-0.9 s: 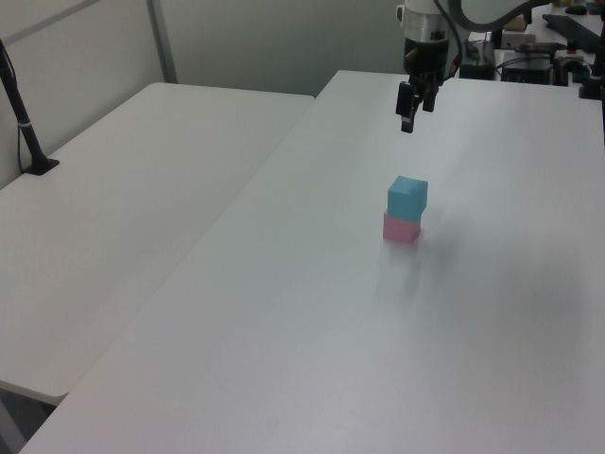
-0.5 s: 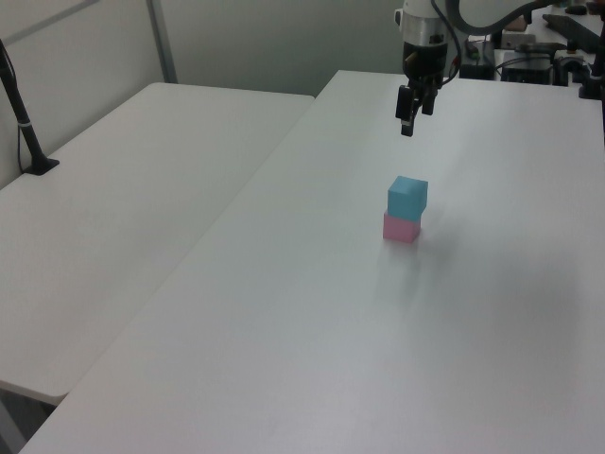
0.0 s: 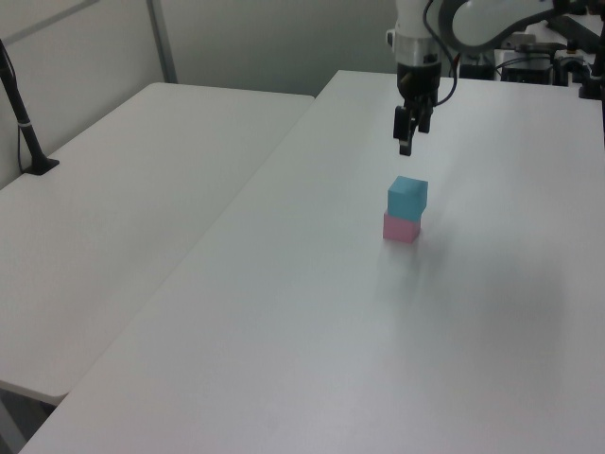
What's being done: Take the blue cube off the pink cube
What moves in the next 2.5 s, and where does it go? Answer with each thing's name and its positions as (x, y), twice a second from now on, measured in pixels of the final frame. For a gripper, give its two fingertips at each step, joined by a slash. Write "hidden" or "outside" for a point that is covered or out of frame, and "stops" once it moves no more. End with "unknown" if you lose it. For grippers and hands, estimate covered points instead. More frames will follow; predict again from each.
blue cube: (407, 199) (407, 199) (405, 198) (382, 177) (349, 191) (337, 197)
gripper: (423, 135)/(406, 156) (420, 178)/(407, 201) (413, 189)/(406, 204) (395, 157)/(387, 169) (352, 183)/(342, 194) (354, 158)/(339, 177)

